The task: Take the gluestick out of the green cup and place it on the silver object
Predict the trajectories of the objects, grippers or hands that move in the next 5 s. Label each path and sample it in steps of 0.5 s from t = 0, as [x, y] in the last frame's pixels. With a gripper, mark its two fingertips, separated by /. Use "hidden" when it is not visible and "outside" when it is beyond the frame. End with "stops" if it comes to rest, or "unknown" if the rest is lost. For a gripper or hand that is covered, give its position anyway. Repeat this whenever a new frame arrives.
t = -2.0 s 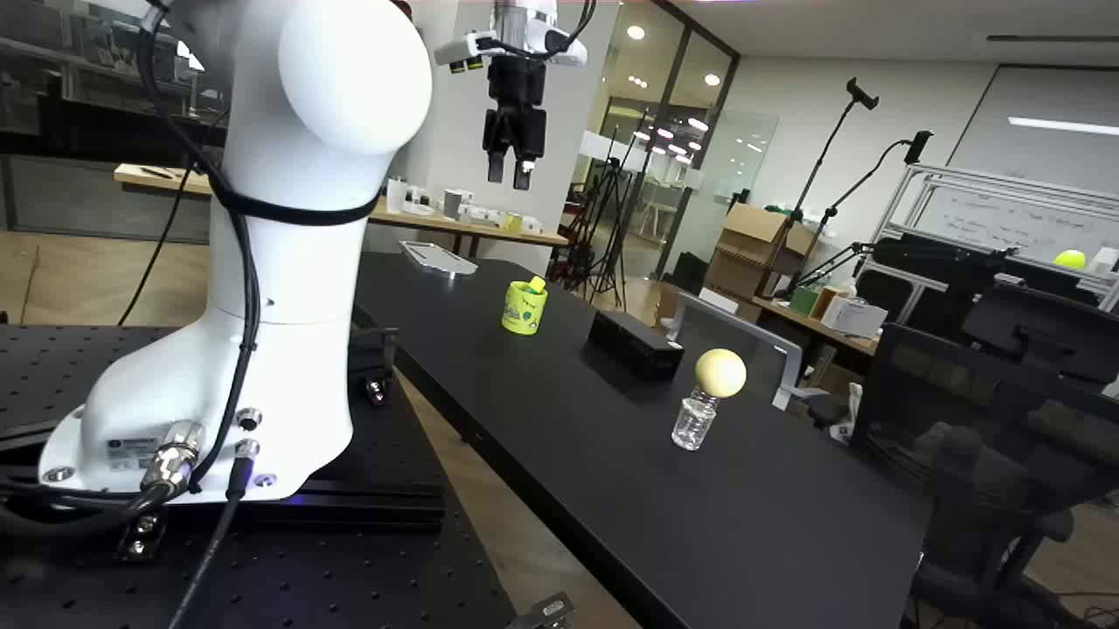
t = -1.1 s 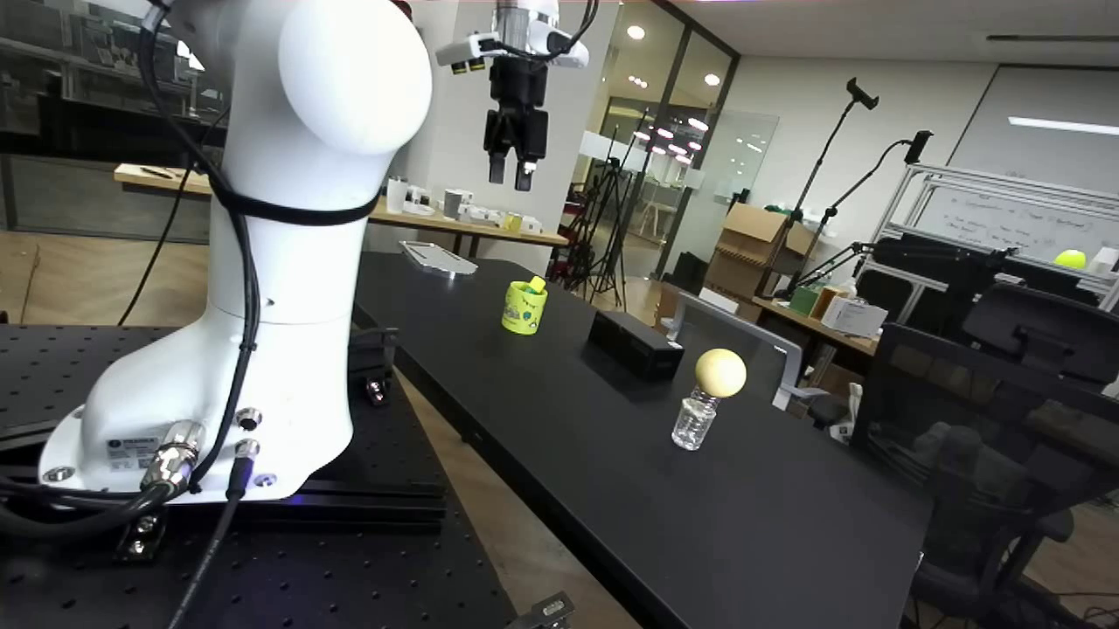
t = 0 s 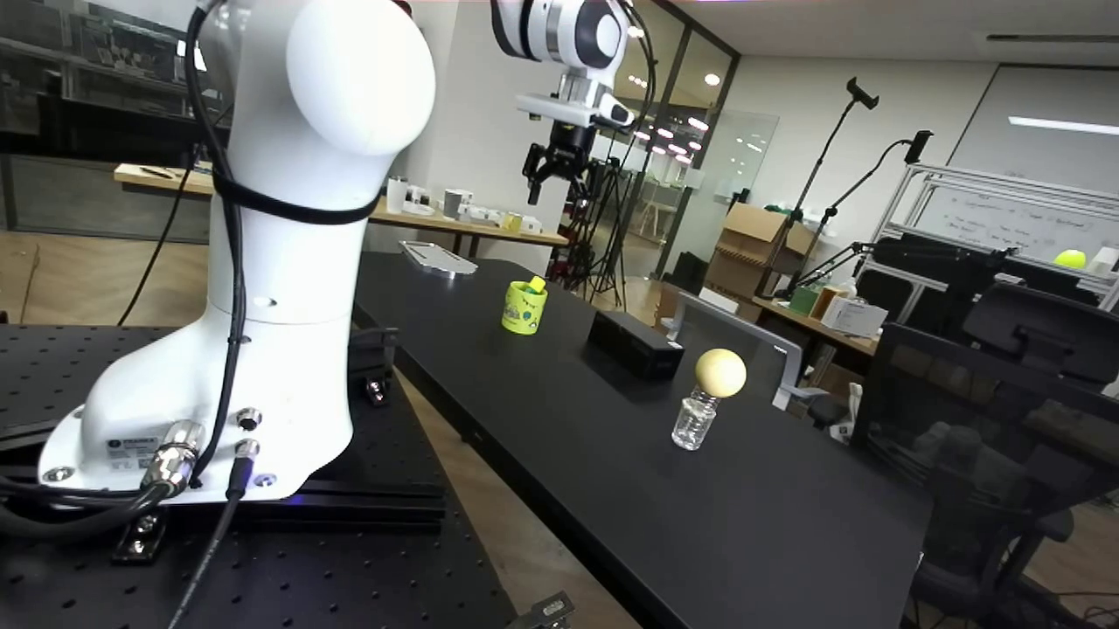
gripper: [573, 218]/[535, 204] [568, 227]/[530, 214] [570, 228]/[532, 215] [573, 252]/[536, 236] [565, 264]/[532, 249] [555, 267]/[526, 256] [550, 269]/[524, 256] [553, 270]/[527, 257] [553, 271]/[526, 257] [554, 275]/[528, 261] [557, 283]/[531, 270]

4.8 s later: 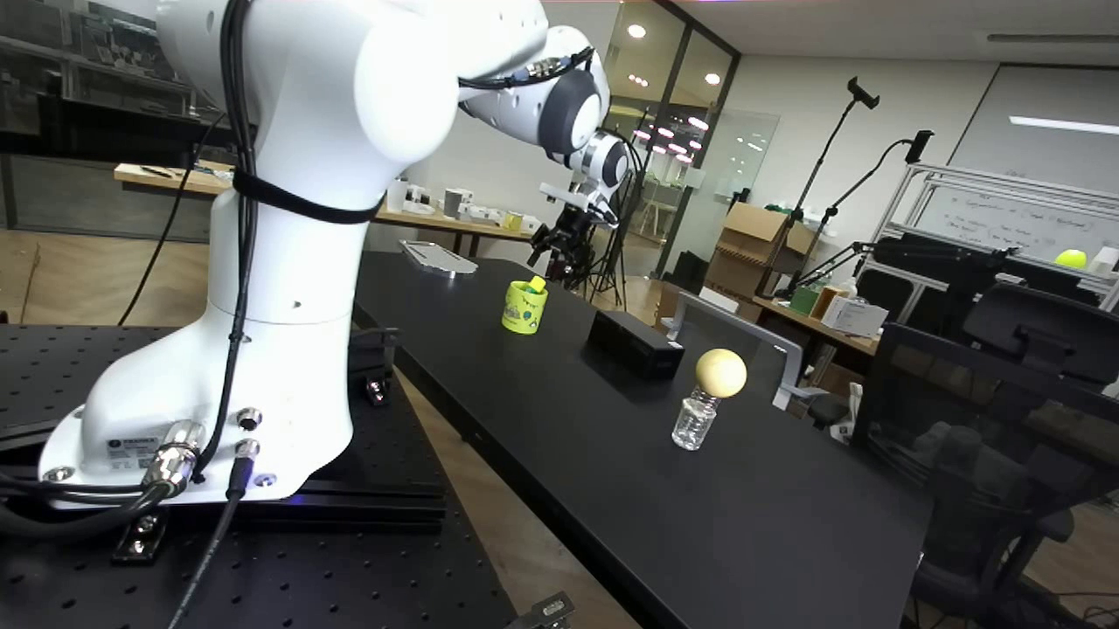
green and yellow gluestick: [528, 299] [528, 299] [528, 298] [529, 289] [530, 268] [533, 256] [533, 247] [524, 250] [522, 251] [513, 249] [495, 243]
gripper: [557, 280]/[531, 266] [554, 287]/[529, 274] [544, 289]/[531, 282] [543, 283]/[534, 278] [544, 256]/[534, 251] [545, 234]/[534, 230] [545, 231]/[535, 226] [534, 235]/[524, 231] [534, 236]/[523, 232] [530, 234]/[519, 230] [505, 229]/[494, 225]

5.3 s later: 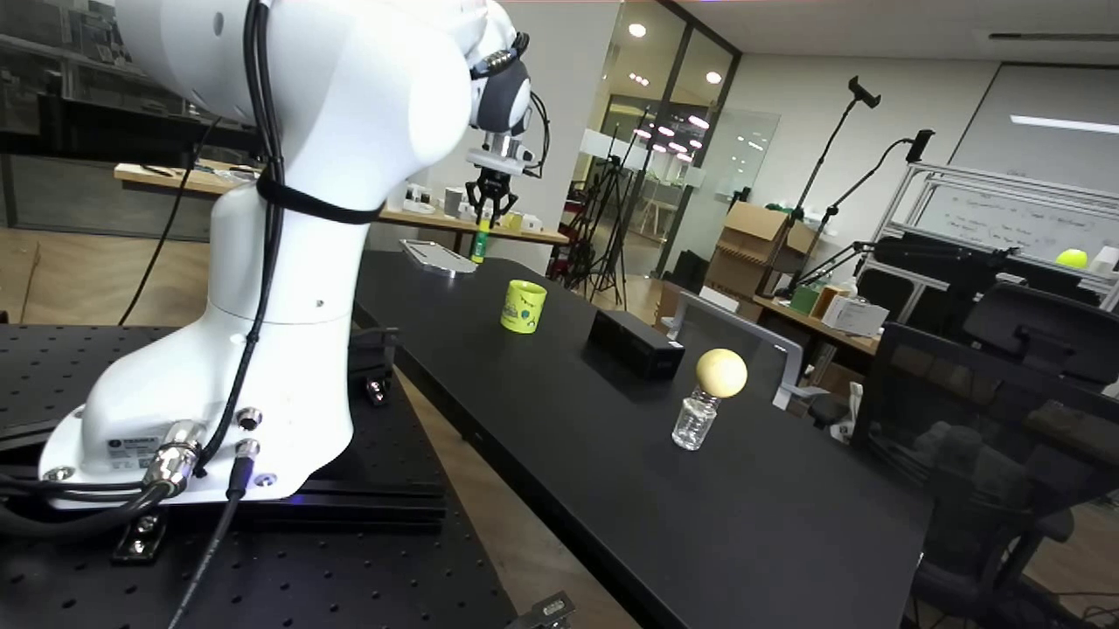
gripper: [490, 227]/[479, 224] [480, 225]/[469, 222] [474, 228]/[462, 225] [473, 228]/[462, 226] [473, 231]/[462, 228] [472, 234]/[461, 231] [472, 237]/[461, 234] [473, 237]/[461, 234] [472, 238]/[461, 235] [476, 239]/[457, 235] [484, 236]/[452, 229]

